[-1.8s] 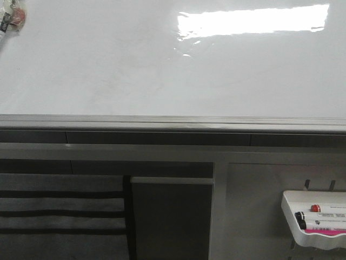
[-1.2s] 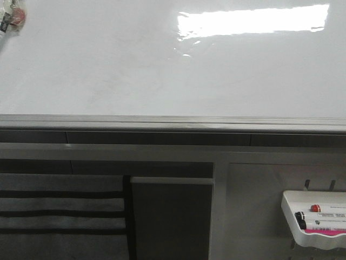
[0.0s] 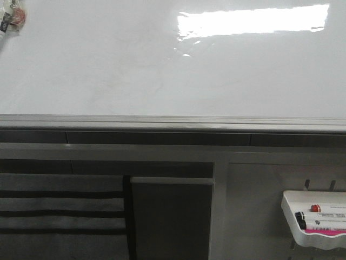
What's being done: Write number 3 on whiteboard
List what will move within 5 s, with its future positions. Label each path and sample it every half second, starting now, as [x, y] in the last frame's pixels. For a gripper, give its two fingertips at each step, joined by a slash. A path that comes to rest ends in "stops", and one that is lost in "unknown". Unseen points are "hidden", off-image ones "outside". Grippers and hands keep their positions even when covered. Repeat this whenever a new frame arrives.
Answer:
whiteboard marker with taped red magnet: [9, 12] [9, 12] [9, 12] [9, 12] [9, 12] [9, 12] hidden [9, 8] [56, 18] [114, 30] [127, 31]
left gripper: outside outside outside outside outside [9, 34]/[5, 16] [20, 37]/[22, 10] [9, 35]/[13, 9] [39, 55]/[41, 23] [79, 80]/[79, 42] [88, 84]/[88, 45]
right gripper: outside outside outside outside outside [299, 24]/[333, 34] [300, 24]/[333, 33] [300, 23]/[333, 33] [277, 21]/[292, 24] [249, 18]/[240, 14] [202, 19]/[200, 9]

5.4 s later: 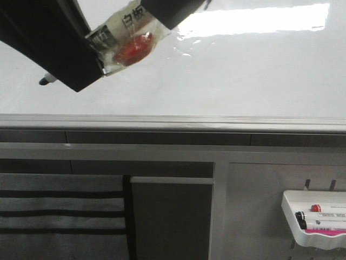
whiteboard marker with taped red magnet: [129, 30] [138, 26] [199, 11] [303, 3] [262, 6] [221, 10] [222, 33] [220, 53] [198, 71] [205, 49] [216, 22]
left gripper: [90, 82]/[90, 43] [88, 68]/[88, 33] [81, 13]/[78, 0] outside outside outside outside outside outside outside [104, 52]/[107, 23]
right gripper: [161, 21]/[170, 5] [172, 15]/[180, 4] [208, 0]/[214, 0] outside outside [249, 0]/[241, 0] [245, 23]/[234, 20] [239, 44]/[225, 39] [218, 63]/[205, 59] [237, 37]/[231, 32] [261, 8]/[262, 0]

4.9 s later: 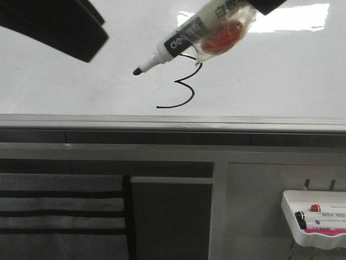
whiteboard marker with taped red magnet: [216, 23] [214, 21] [212, 20] [176, 20] [87, 22] [36, 30] [39, 44] [38, 46] stops
left gripper: [97, 51]/[101, 22] [129, 57]/[132, 28] [161, 63]/[163, 34] [151, 63]/[152, 37] [77, 57]/[80, 35] [36, 60]/[39, 40] [41, 71]/[45, 51] [44, 65]/[41, 42] outside outside outside

